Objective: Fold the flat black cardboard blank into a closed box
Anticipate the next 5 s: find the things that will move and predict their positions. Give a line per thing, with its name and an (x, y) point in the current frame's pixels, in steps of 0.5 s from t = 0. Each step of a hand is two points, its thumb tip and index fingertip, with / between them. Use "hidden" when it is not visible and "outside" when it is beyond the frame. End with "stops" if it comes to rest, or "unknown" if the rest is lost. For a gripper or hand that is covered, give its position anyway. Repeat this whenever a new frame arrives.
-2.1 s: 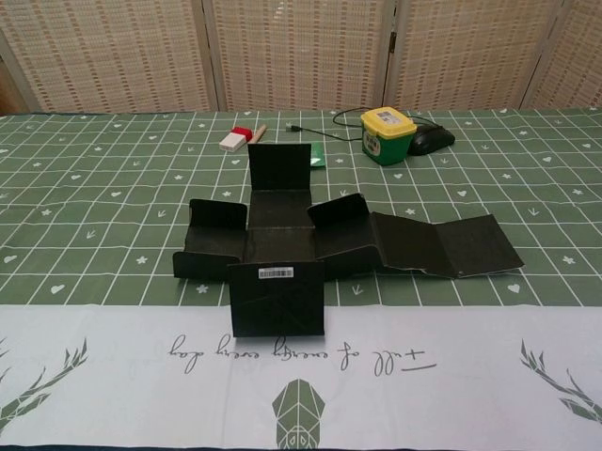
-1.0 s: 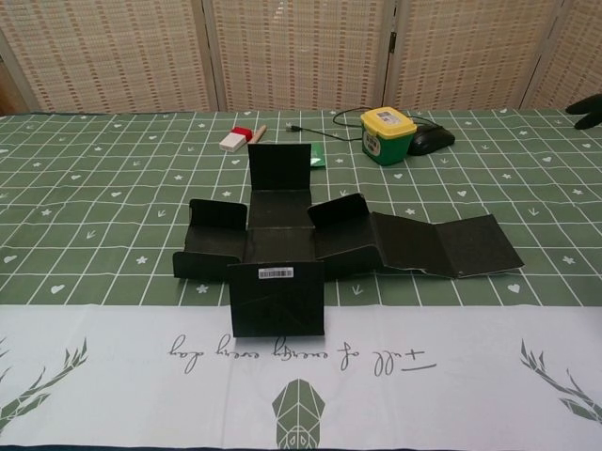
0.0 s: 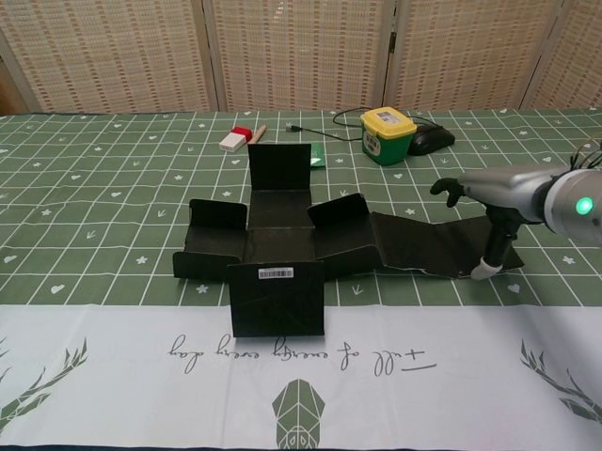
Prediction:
black cardboard box: (320, 246) (320, 246) (320, 246) (316, 247) (310, 250) (304, 255) (297, 256) (289, 258) (289, 259) (290, 261) (284, 265)
left robot hand: outside outside outside outside outside (33, 251)/(76, 146) (99, 274)/(145, 179) (131, 277)/(172, 182) (143, 279)/(181, 183) (155, 276)/(189, 175) (168, 270)/(200, 168)
right robot hand: (472, 275)/(449, 205) (445, 280)/(421, 213) (428, 280)/(405, 215) (412, 279)/(385, 215) (400, 278)/(367, 214) (397, 281)/(362, 216) (389, 284)/(356, 217) (380, 282)/(346, 214) (379, 285)/(346, 216) (376, 284)/(342, 216) (368, 274)/(322, 209)

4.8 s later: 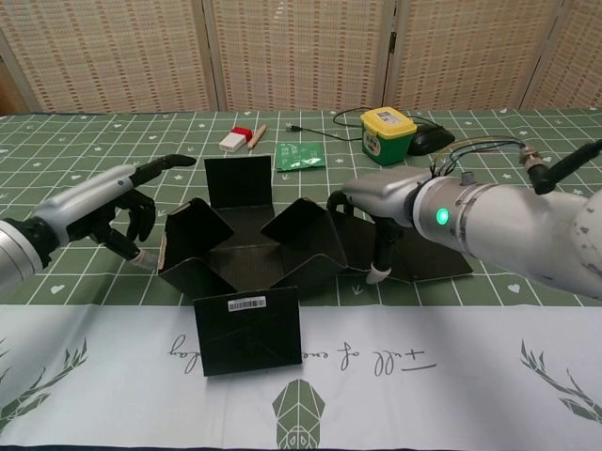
black cardboard box: (286, 262) (280, 269) (271, 275) (268, 278) (264, 281) (261, 282) (260, 279) (259, 272) (259, 267) stops
left robot hand: (164, 265)/(195, 162) (175, 278)/(207, 177) (182, 285)/(215, 184) (183, 291)/(212, 192) (183, 299)/(212, 200) (193, 303)/(223, 209) (205, 309)/(238, 221) (214, 313)/(241, 226) (219, 311)/(241, 227) (226, 310)/(243, 228) (234, 311)/(244, 230)
right robot hand: (369, 281)/(332, 213) (366, 264)/(307, 202) (359, 258)/(282, 210) (353, 256)/(270, 214) (349, 254)/(266, 215) (347, 254)/(263, 215) (341, 251)/(253, 213) (339, 239)/(245, 210) (333, 234)/(238, 209) (332, 225)/(238, 206) (328, 224)/(234, 207)

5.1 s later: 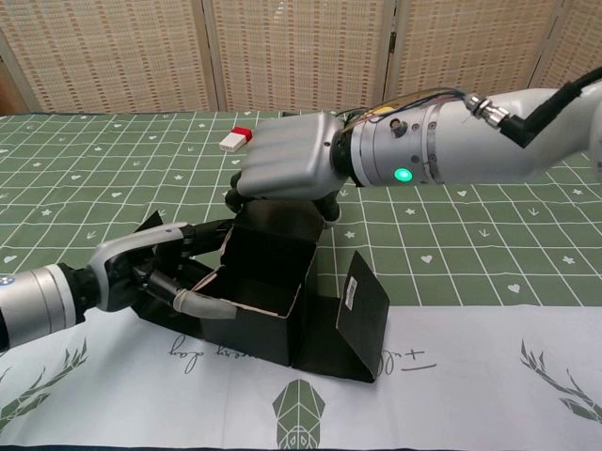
black cardboard box: (258, 267) (257, 264) (251, 265) (237, 254) (199, 218) (181, 184) (171, 147) (170, 130) (159, 142) (174, 180) (201, 238)
left robot hand: (235, 311)/(244, 230) (236, 303)/(242, 230) (230, 305)/(235, 234) (216, 291)/(219, 225) (172, 241)/(177, 188) (145, 192)/(155, 155) (128, 139)/(140, 119) (124, 116)/(137, 103) (123, 134)/(137, 112) (140, 196)/(157, 148) (180, 276)/(191, 210)
right robot hand: (327, 225)/(232, 208) (325, 216)/(230, 201) (321, 227)/(206, 191) (315, 238)/(206, 173) (367, 192)/(273, 86) (383, 203)/(299, 89) (356, 201)/(278, 70) (325, 201)/(254, 55) (271, 166)/(205, 9) (259, 187)/(170, 55) (276, 253)/(188, 163)

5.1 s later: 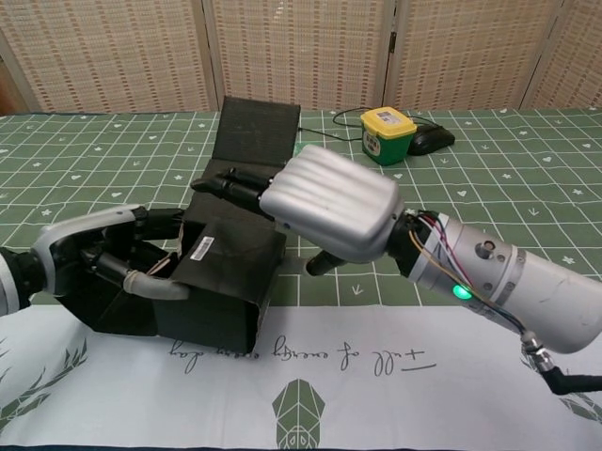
black cardboard box: (207, 250) (212, 259) (216, 265) (217, 267) (218, 262) (222, 257) (228, 247) (231, 246) (236, 241) (243, 232) (242, 228)
left robot hand: (188, 292)/(198, 223) (190, 311)/(201, 234) (189, 317)/(203, 237) (189, 322)/(204, 239) (190, 325)/(206, 237) (194, 323)/(211, 227) (195, 316)/(211, 221) (201, 309)/(213, 220) (206, 293)/(213, 219) (185, 263)/(191, 191) (155, 234)/(152, 157)
right robot hand: (279, 266)/(192, 185) (266, 280)/(188, 228) (264, 289)/(207, 262) (267, 297)/(211, 276) (269, 303)/(214, 283) (274, 304)/(224, 285) (271, 296)/(236, 284) (277, 290)/(229, 271) (297, 265)/(205, 221) (330, 282)/(262, 205) (375, 341)/(340, 234)

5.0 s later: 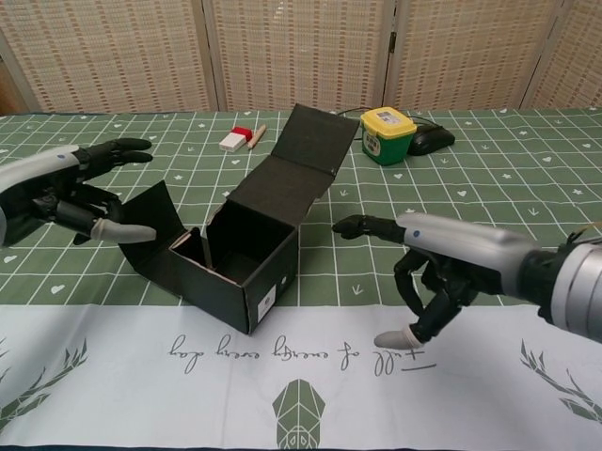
black cardboard box: (242, 228) (221, 224) (204, 216) (199, 217) (201, 200) (216, 160) (238, 98) (220, 122) (230, 166) (234, 205) (236, 226)
left robot hand: (155, 234)/(152, 157) (130, 210)/(125, 134) (110, 200)/(107, 127) (100, 194)/(99, 121) (81, 180)/(79, 103) (60, 166)/(51, 77) (62, 157)/(36, 51) (110, 126)/(66, 4) (126, 170)/(122, 20) (150, 235)/(186, 107) (171, 275)/(215, 186)
right robot hand: (375, 341)/(340, 234) (288, 327)/(287, 229) (281, 285)/(289, 204) (249, 300)/(268, 217) (241, 270)/(264, 205) (255, 226)/(286, 176) (286, 163)/(318, 147) (272, 191)/(305, 170) (269, 236)/(302, 194) (270, 275)/(296, 220) (270, 299)/(288, 237)

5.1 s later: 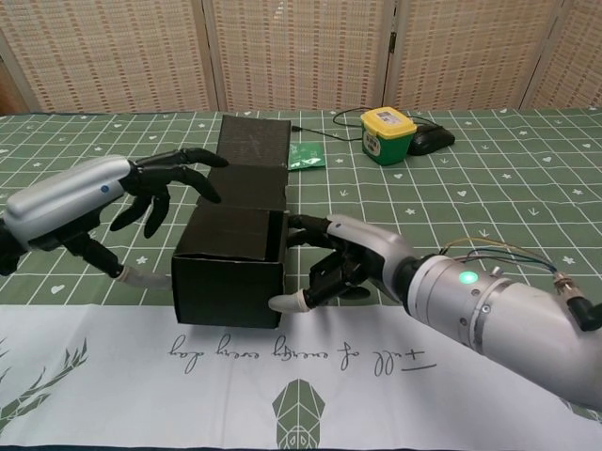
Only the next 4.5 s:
black cardboard box: (237, 229) (234, 235) (235, 240) (231, 247) (231, 248) (233, 246) (234, 239) (237, 237) stops
left robot hand: (175, 282)/(219, 200) (172, 318)/(222, 250) (171, 334)/(210, 257) (178, 339)/(213, 271) (178, 339)/(214, 273) (171, 335)/(214, 263) (151, 321)/(211, 223) (124, 290)/(186, 173) (102, 256)/(146, 133) (107, 272)/(145, 172)
right robot hand: (270, 303)/(286, 240) (274, 314)/(284, 242) (275, 326)/(285, 248) (275, 335)/(283, 254) (275, 337)/(284, 255) (276, 335)/(285, 253) (276, 329)/(286, 249) (283, 329)/(290, 241) (311, 332)/(308, 230) (402, 241)/(377, 156)

